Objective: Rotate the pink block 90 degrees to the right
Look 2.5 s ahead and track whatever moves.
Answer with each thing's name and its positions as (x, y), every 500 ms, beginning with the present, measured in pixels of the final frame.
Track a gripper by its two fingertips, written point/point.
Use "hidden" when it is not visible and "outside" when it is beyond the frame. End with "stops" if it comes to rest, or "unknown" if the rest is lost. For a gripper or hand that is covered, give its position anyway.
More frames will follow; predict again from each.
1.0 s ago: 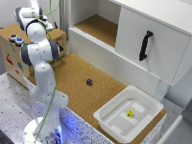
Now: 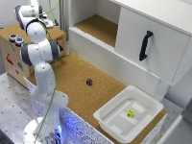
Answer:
gripper: (40, 33)/(36, 34) (41, 32)/(37, 32) (40, 32)/(36, 31) (42, 33)/(40, 31) (45, 33)/(43, 31) (47, 32)/(41, 28)

